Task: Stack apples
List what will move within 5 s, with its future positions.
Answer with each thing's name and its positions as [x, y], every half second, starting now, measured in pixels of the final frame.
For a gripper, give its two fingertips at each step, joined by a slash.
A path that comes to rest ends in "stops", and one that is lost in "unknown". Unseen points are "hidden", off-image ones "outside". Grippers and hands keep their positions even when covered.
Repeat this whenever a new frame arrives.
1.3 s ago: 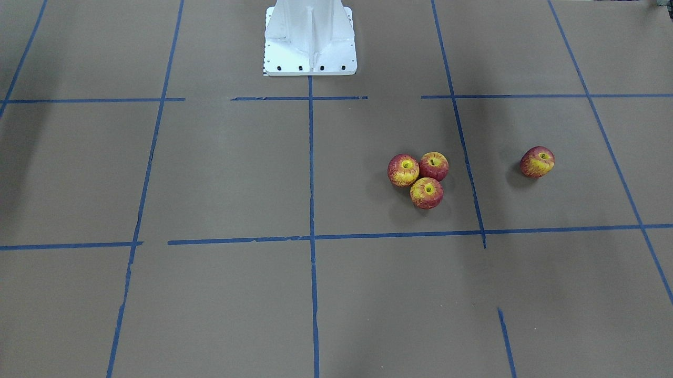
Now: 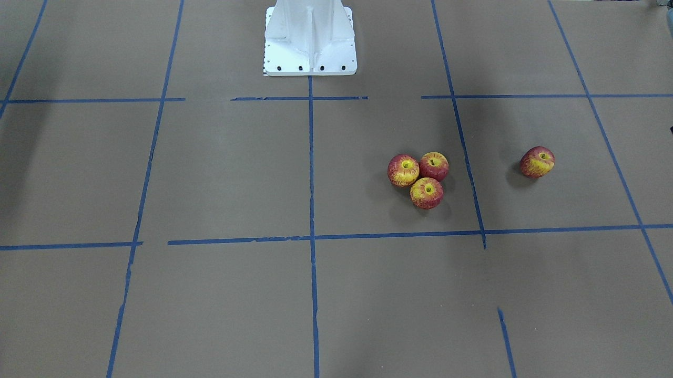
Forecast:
red-yellow apple: [537, 162] [537, 162] [537, 162] [537, 162] [537, 162] [537, 162] [537, 162] [521, 162] [492, 163] [471, 163] [452, 163]
black robot gripper: outside outside outside [532, 161]/[569, 163] [528, 161]/[563, 162] [524, 161]/[558, 161] [522, 161]/[554, 160] [504, 161]/[537, 160] [475, 163]/[509, 160] [454, 164]/[489, 162] [435, 165]/[471, 163]

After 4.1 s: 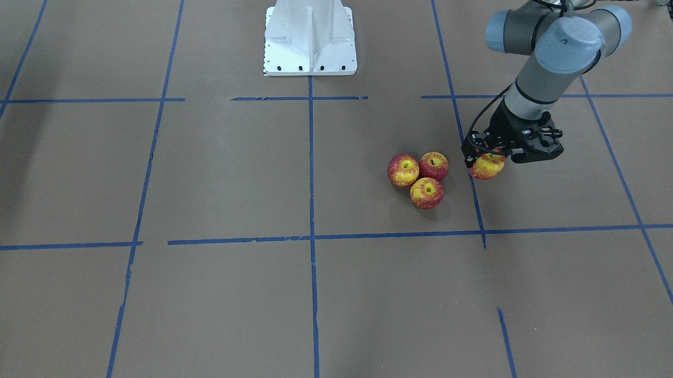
red-yellow apple: [487, 164] [468, 163] [449, 163] [433, 163] stops
black robot gripper: [470, 164]/[505, 161] [451, 165]/[486, 162] [432, 165]/[467, 163] [416, 166]/[452, 164] [416, 166]/[454, 165] [416, 166]/[455, 165] [415, 166]/[455, 166] outside outside outside outside

